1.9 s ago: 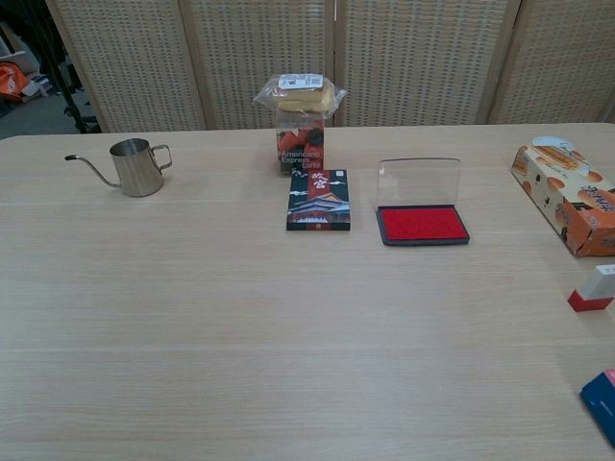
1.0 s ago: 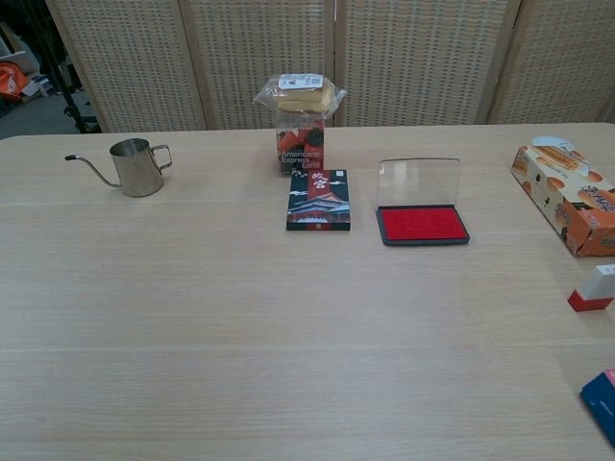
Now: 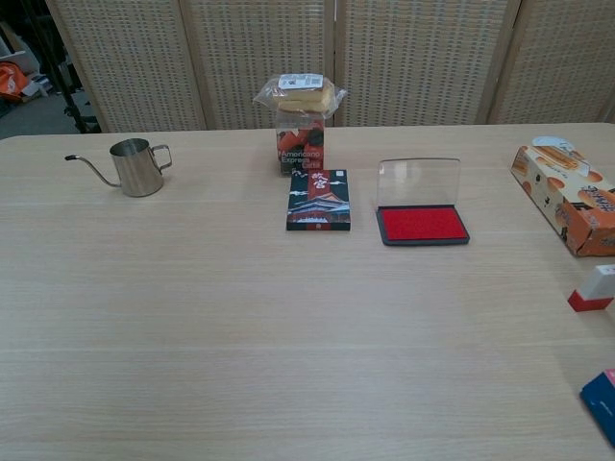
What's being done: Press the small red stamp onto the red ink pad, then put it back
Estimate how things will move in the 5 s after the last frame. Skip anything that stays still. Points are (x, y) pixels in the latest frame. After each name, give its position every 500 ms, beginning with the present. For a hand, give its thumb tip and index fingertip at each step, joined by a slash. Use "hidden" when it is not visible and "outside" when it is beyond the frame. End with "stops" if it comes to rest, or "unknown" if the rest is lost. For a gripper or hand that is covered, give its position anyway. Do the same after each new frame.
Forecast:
small red and white stamp: (594, 288) (594, 288) (594, 288) (594, 288) (594, 288) (595, 289) (570, 258) (492, 193) (451, 192) (441, 196) (439, 201)
grey robot hand: outside (613, 282)/(603, 240) (613, 285)/(599, 246) (613, 286)/(592, 256) (613, 285)/(595, 263) (613, 285)/(600, 269) (587, 254)/(577, 239) (504, 183)/(494, 171) (456, 184)/(448, 172) (443, 187)/(436, 177) (439, 192)/(433, 182)

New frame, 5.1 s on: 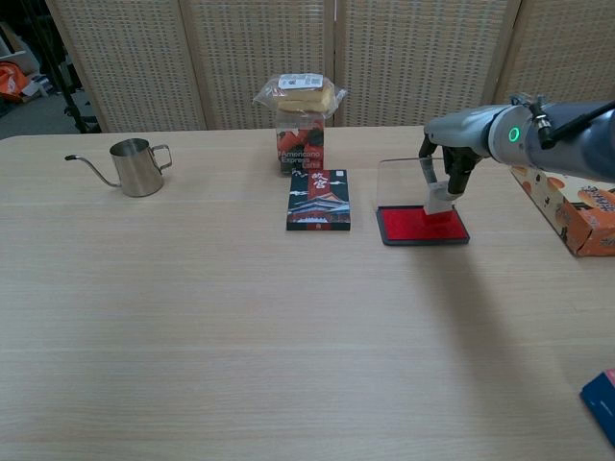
small red and white stamp: (438, 202) (420, 200) (416, 209) (415, 212) (415, 212) (412, 211) (427, 178) (493, 225) (518, 253) (526, 262) (527, 265)
grey robot hand: (438, 193)/(432, 183) (422, 191)/(416, 180) (420, 201)/(411, 189) (421, 206)/(410, 193) (419, 207)/(408, 194) (417, 207)/(406, 191) (430, 172)/(422, 158) (498, 220)/(488, 208) (525, 250)/(514, 237) (533, 260)/(520, 248) (538, 264)/(513, 245)

